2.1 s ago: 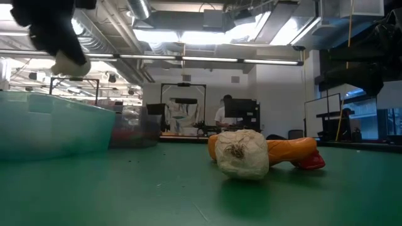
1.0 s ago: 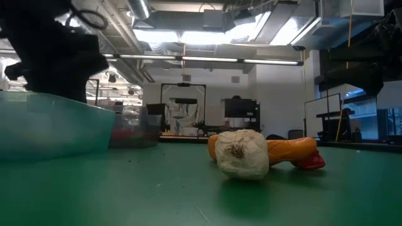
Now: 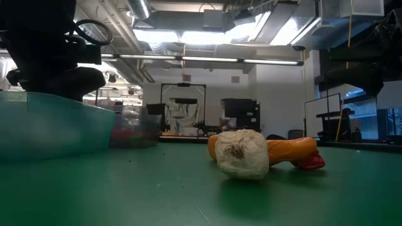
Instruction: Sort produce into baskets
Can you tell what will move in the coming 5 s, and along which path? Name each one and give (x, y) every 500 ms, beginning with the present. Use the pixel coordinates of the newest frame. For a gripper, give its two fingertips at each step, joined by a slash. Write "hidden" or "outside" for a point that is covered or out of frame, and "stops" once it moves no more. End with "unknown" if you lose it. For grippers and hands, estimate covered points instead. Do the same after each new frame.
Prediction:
robot's left gripper: (70, 125)/(80, 129) (71, 124)/(80, 129) (68, 120)/(81, 129) (123, 86)/(140, 82) (193, 37)/(211, 1) (238, 67)/(276, 29) (239, 63)/(264, 35) (268, 74)/(289, 45) (265, 121)/(281, 114) (248, 149)/(251, 158) (247, 150)/(250, 157)

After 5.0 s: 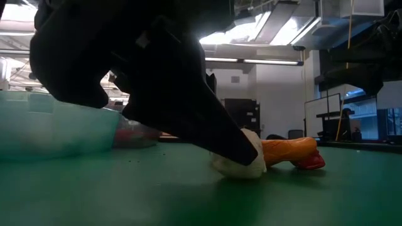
white garlic bulb: (238, 154) (224, 130) (139, 89) (53, 48) (13, 64) (6, 91) hidden hidden (18, 88) (18, 86) (20, 83)
robot's left gripper: (247, 150)/(250, 157) (234, 130)/(236, 129) (153, 66)/(146, 55) (49, 36)/(35, 23) (26, 62)/(10, 59) (5, 92)/outside (3, 101)/outside (18, 104)/outside (32, 98)/(11, 99) (31, 86)/(9, 83) (32, 85)/(14, 84)

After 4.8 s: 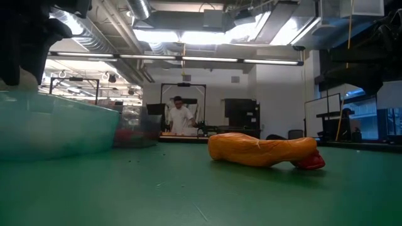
long orange pepper: (261, 149) (261, 149) (261, 149) (261, 149) (261, 149) (261, 149) (261, 149) (260, 149) (260, 149) (260, 128) (218, 79)
robot's left gripper: (33, 85)/(11, 84) (39, 85)/(22, 83) (40, 88)/(21, 86) (71, 85)/(49, 76) (221, 6)/outside (254, 71)/(241, 64) (261, 115)/(245, 117) (254, 150)/(235, 160) (254, 149)/(242, 156) (255, 138)/(251, 140) (228, 73)/(230, 65)

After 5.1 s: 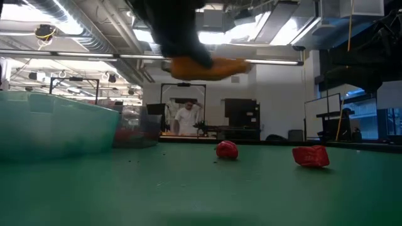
long orange pepper: (208, 68) (144, 65) (137, 103) (133, 131) stops
small red pepper with stem: (227, 150) (227, 150) (227, 150) (227, 150) (227, 150) (227, 150) (227, 150) (227, 150) (228, 149) (231, 149) (236, 152)
robot's left gripper: (211, 71)/(213, 65) (145, 66)/(154, 67) (125, 101)/(136, 103) (131, 109)/(148, 110) (198, 65)/(206, 52) (223, 95)/(225, 88) (232, 128)/(230, 130) (236, 148)/(233, 151) (235, 154)/(233, 157) (235, 152)/(235, 152) (213, 95)/(216, 91)

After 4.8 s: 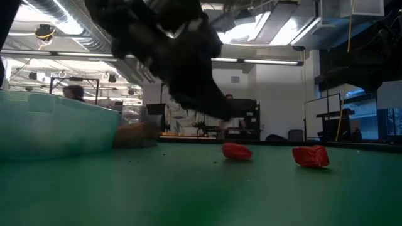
robot's left gripper: (233, 121)/(235, 117) (218, 67)/(220, 60) (230, 112)/(235, 105) (240, 141)/(248, 140) (237, 155)/(244, 155) (239, 154)/(243, 154) (241, 147)/(244, 147) (195, 91)/(199, 90) (133, 99)/(138, 100) (129, 100)/(142, 104) (196, 71)/(205, 60)

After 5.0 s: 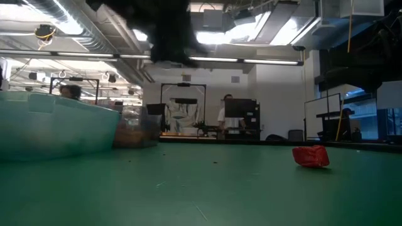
wrinkled red pepper: (311, 156) (311, 156) (311, 156) (311, 156) (313, 154) (315, 152) (314, 140) (265, 91) (205, 68) hidden hidden
robot's left gripper: (196, 71)/(205, 60) (255, 49)/(259, 29) (310, 106)/(319, 96) (308, 156)/(317, 156) (309, 158)/(318, 159) (312, 159)/(316, 159) (312, 145)/(316, 143) (270, 90)/(273, 85) (167, 67)/(170, 66) (125, 91)/(130, 91) (122, 98)/(134, 101)

